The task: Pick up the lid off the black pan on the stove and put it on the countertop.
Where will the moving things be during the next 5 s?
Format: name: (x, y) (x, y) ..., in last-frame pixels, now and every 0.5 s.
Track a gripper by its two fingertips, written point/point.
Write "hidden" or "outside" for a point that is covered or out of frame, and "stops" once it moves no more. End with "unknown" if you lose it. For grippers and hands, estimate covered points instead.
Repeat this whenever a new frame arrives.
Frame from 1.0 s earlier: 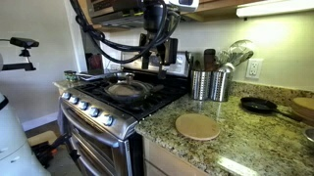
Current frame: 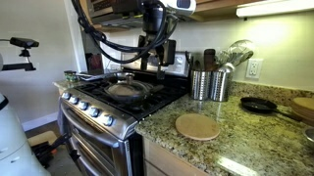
gripper: (161, 79)/(145, 71) (159, 77)/(143, 72) (150, 75)/(136, 71) (146, 74)/(132, 71) (143, 72)/(130, 68) (140, 74)/(128, 70) (138, 78)/(126, 73) (136, 79)/(125, 74) (135, 82)/(126, 78) (133, 81)/(127, 79) (135, 78)/(129, 76)

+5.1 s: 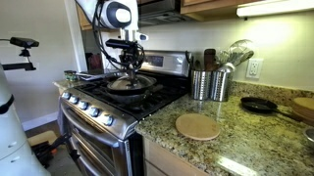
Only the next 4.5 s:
round pan lid with knob: (132, 84) (149, 79) (166, 74) (183, 82) (196, 97) (199, 110) (199, 121) (199, 126) stops
gripper: (135, 75)/(129, 74) (143, 66)/(136, 65) (166, 63)/(160, 62) (185, 69)/(177, 67) (197, 86)/(190, 83) (201, 102)/(196, 97) (199, 110)/(194, 105) (200, 118)/(195, 111) (202, 112)/(197, 106) (199, 117)/(195, 111)

